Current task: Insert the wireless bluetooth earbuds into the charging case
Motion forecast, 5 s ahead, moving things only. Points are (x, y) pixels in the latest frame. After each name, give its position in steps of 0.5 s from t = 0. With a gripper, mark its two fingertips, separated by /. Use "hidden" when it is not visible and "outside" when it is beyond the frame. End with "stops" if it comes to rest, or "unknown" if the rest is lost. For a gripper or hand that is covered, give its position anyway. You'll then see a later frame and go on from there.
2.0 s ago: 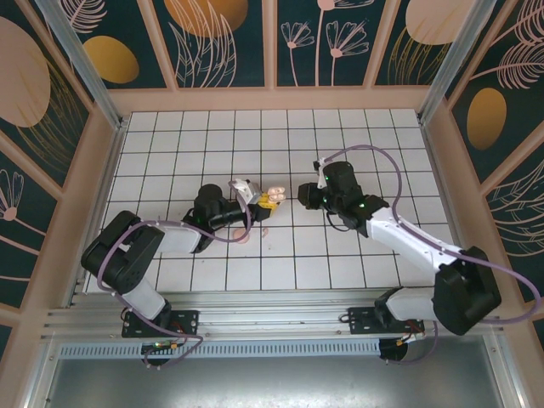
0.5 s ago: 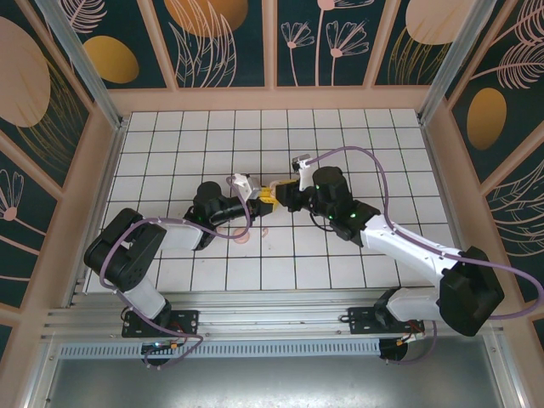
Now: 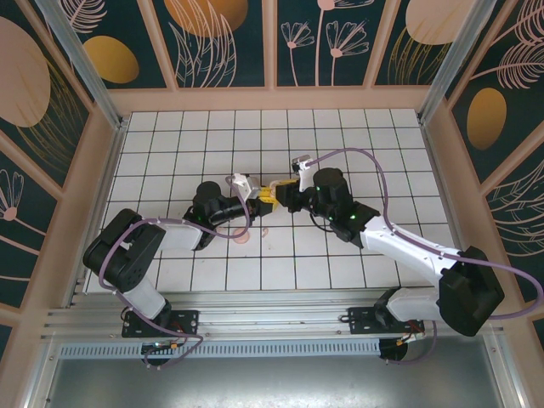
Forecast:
robot's right gripper: (276, 187)/(281, 185) (276, 189)/(281, 186) (276, 189)/(281, 187) (275, 190)/(281, 187) (274, 192)/(282, 188) (281, 184)/(291, 177) (275, 195)/(282, 188) (275, 193)/(282, 186) (279, 189)/(287, 182) (276, 193)/(283, 187) (286, 196)/(294, 190)

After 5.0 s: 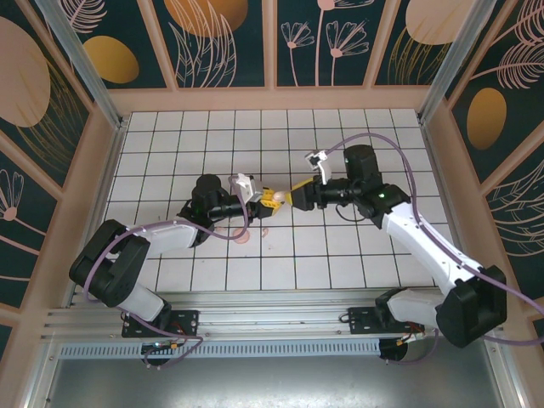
beige charging case: (280, 196) (284, 185) (288, 177) hidden hidden hidden (323, 188) stops
robot's left gripper: (279, 199)/(280, 203) (278, 185)/(280, 187) (290, 188)/(294, 188) (313, 198)/(316, 198) (321, 192)/(324, 192) (317, 192)/(327, 192) (289, 186)/(303, 187) (241, 223)/(257, 223) (233, 233)/(250, 231) (232, 239)/(250, 238) (232, 240)/(246, 239)
robot's right gripper: (286, 196)/(294, 190) (310, 177)/(322, 178) (320, 180)/(333, 183) (330, 179)/(343, 182) (329, 184)/(342, 188) (331, 184)/(344, 188) (332, 183)/(345, 186) (330, 185)/(342, 189) stops

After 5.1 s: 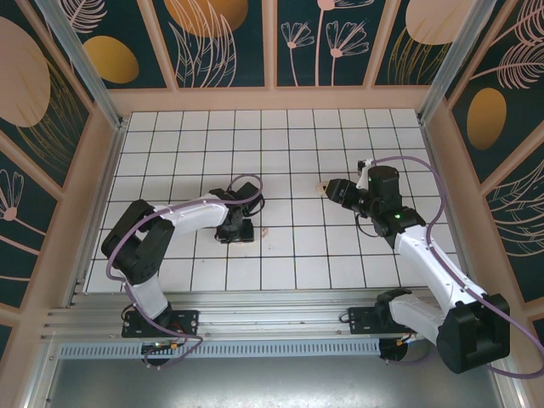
pink charging case: hidden hidden (252, 218) (258, 223) (258, 223) (258, 223) (277, 200) (285, 195) (282, 208) (280, 212) (278, 215)
robot's left gripper: (232, 239)/(245, 239) (235, 219)/(247, 222) (243, 216)/(251, 226) (253, 216)/(258, 227) (254, 214)/(259, 226) (254, 212)/(259, 224) (249, 200)/(260, 217) (263, 201)/(270, 217) (272, 207)/(274, 223) (273, 211)/(274, 226) (274, 214)/(274, 222)
robot's right gripper: (329, 186)/(341, 190) (320, 189)/(332, 193) (294, 199)/(301, 199) (269, 215)/(274, 213) (261, 219)/(266, 218) (259, 218)/(261, 218) (281, 203)/(283, 202) (291, 199)/(292, 196) (289, 214)/(288, 210) (285, 219)/(284, 214) (283, 220)/(282, 216)

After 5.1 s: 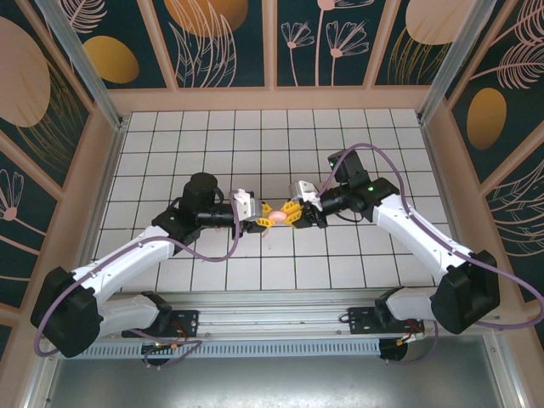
pink charging case: (277, 216) (277, 214) (278, 211) (278, 212) (278, 213) (278, 214) (278, 213) (278, 211) (278, 210) (273, 208) (246, 198)
robot's left gripper: (274, 215)/(274, 221) (273, 212)/(274, 217) (274, 211)/(274, 215) (274, 207)/(275, 218) (276, 210)/(277, 222) (276, 214)/(276, 220) (276, 214)/(276, 219) (275, 212)/(276, 217) (275, 214)/(276, 219) (272, 214)/(273, 219) (245, 203)/(247, 206)
robot's right gripper: (283, 221)/(282, 216) (284, 219)/(282, 206) (283, 218)/(282, 204) (283, 214)/(282, 208) (283, 217)/(282, 212) (283, 221)/(281, 208) (282, 219)/(281, 205) (284, 215)/(284, 202) (286, 207)/(287, 193) (288, 203)/(290, 190) (286, 184)/(292, 175)

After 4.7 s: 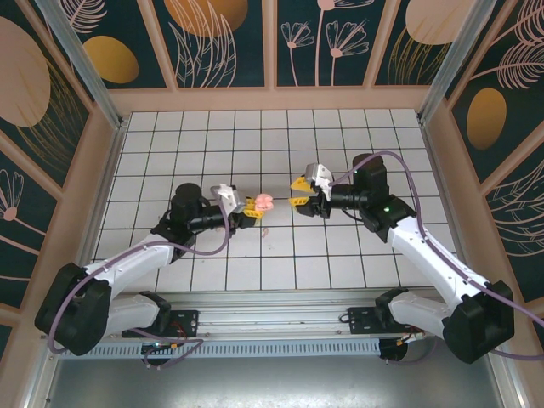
pink charging case: (264, 202) (235, 196) (227, 200) (226, 199) (226, 199) (226, 200) (232, 202) (243, 205) (253, 208) stops
robot's left gripper: (262, 207)/(263, 212) (235, 201)/(237, 204) (229, 205)/(231, 208) (228, 204)/(230, 207) (228, 204)/(230, 207) (228, 205)/(230, 207) (227, 205)/(230, 208) (236, 208)/(238, 211) (252, 213)/(253, 217) stops
robot's right gripper: (289, 200)/(292, 187) (279, 182)/(287, 179) (266, 218)/(274, 218) (262, 224)/(271, 224) (262, 230)/(271, 229) (264, 230)/(270, 229) (265, 230)/(270, 229) (274, 218)/(278, 217) (280, 193)/(283, 191) (265, 198)/(268, 195) (261, 200)/(264, 197)

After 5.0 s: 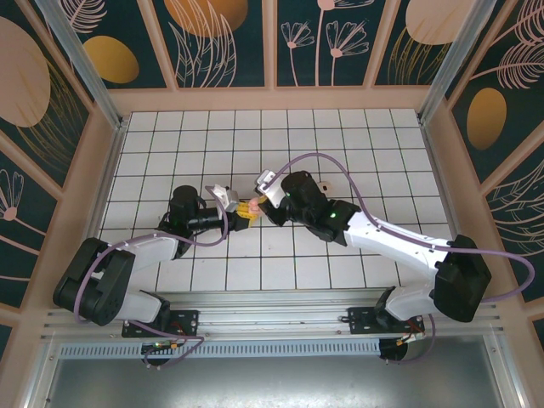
pink charging case: (257, 207) (256, 203) (256, 203) (256, 203) (256, 201) (256, 201) (255, 201) (255, 201) (258, 202) (269, 206) (273, 202)
pink earbud: hidden hidden hidden (299, 230) (310, 229) (320, 227) hidden hidden hidden hidden hidden
robot's left gripper: (256, 211)/(257, 215) (256, 208)/(257, 212) (256, 208)/(257, 212) (256, 208)/(257, 211) (255, 206)/(256, 210) (255, 205)/(256, 209) (254, 206)/(255, 209) (254, 206)/(255, 209) (255, 206)/(256, 210) (268, 213)/(270, 216) (272, 208)/(273, 212)
robot's right gripper: (261, 200)/(264, 197) (260, 199)/(263, 196) (258, 202)/(262, 197) (260, 201)/(270, 188) (285, 187)/(297, 181) (308, 226)/(320, 225) (316, 224)/(326, 224) (319, 227)/(325, 226) (319, 222)/(323, 222) (306, 191)/(310, 191) (285, 192)/(289, 191)

